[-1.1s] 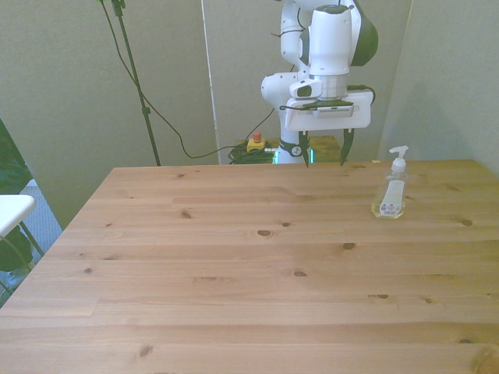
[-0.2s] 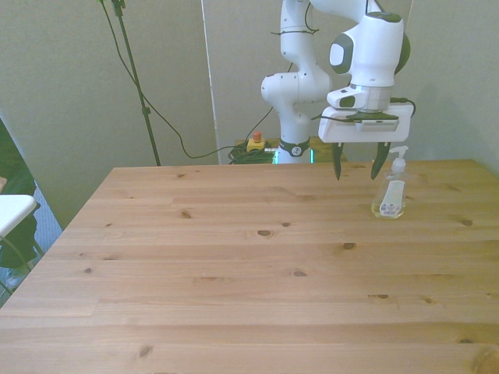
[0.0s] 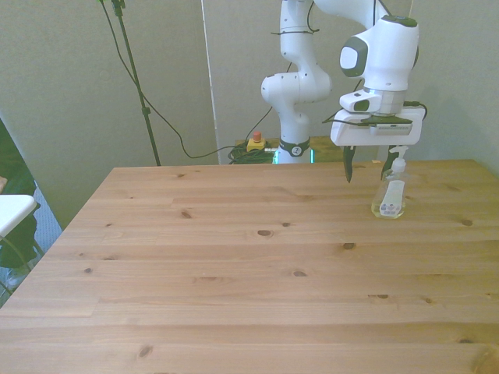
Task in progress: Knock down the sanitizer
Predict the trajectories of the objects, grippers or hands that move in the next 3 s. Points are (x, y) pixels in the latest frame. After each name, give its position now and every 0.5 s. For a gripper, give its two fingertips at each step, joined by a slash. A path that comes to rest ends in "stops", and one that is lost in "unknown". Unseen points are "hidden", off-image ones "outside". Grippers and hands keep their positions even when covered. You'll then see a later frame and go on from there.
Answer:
sanitizer pump bottle: (391, 189) (391, 189) (391, 189) (392, 190) (397, 209) (402, 243) (402, 243)
robot gripper: (349, 182)/(382, 181) (358, 184)/(391, 182) (368, 187)/(391, 185) (380, 189)/(391, 188) (386, 194)/(389, 194) (382, 201)/(384, 201) (384, 197)/(387, 197)

